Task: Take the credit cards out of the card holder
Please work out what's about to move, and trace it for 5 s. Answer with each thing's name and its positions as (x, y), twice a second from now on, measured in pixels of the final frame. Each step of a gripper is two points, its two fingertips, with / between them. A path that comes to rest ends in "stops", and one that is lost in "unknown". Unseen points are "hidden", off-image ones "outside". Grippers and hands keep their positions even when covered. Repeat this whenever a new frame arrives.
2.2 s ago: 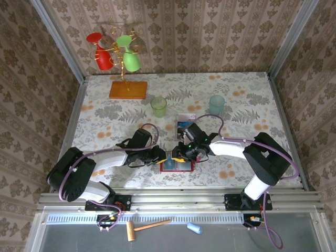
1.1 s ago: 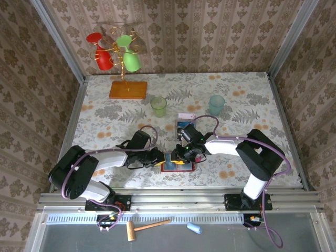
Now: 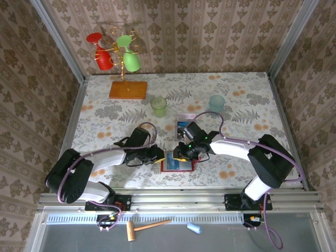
blue credit card: (172, 161) (172, 161) (172, 161) (173, 161) (176, 159) (182, 154) (188, 138) (189, 129) (188, 124) stops
robot's left gripper: (163, 158)/(165, 157) (168, 157)/(169, 157) (167, 161)/(168, 160) (168, 161)/(169, 160) (166, 160)/(168, 160) (165, 160)/(167, 160) (161, 153)/(163, 152) (158, 153)/(160, 152) (156, 152)/(158, 151) stops
robot's right gripper: (174, 157)/(178, 158) (176, 157)/(179, 158) (176, 159)/(179, 160) (176, 160)/(178, 160) (178, 157)/(179, 157) (186, 153)/(186, 153) (191, 136)/(191, 136) (190, 126)/(190, 126) (189, 120)/(189, 120) (187, 120)/(187, 120) (186, 125)/(187, 124)

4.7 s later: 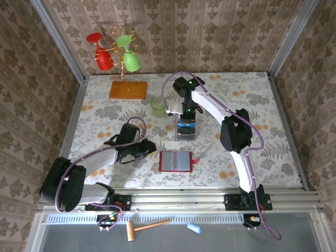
robot's left gripper: (154, 151)/(156, 149) (155, 151)/(157, 149) (158, 154)/(160, 153) (161, 156)/(162, 155) (159, 161)/(160, 160) (159, 161)/(160, 160) (159, 161)/(160, 160) (139, 144)/(149, 140) (103, 140)/(121, 133) (92, 136)/(110, 131) (97, 124)/(115, 122)
robot's right gripper: (186, 122)/(186, 122) (186, 124)/(187, 121) (186, 119)/(188, 115) (181, 142)/(184, 141) (170, 156)/(172, 156) (167, 163)/(172, 163) (167, 160)/(172, 161) (185, 133)/(202, 136) (224, 127)/(243, 130) (230, 118)/(248, 121) (225, 117)/(242, 118)

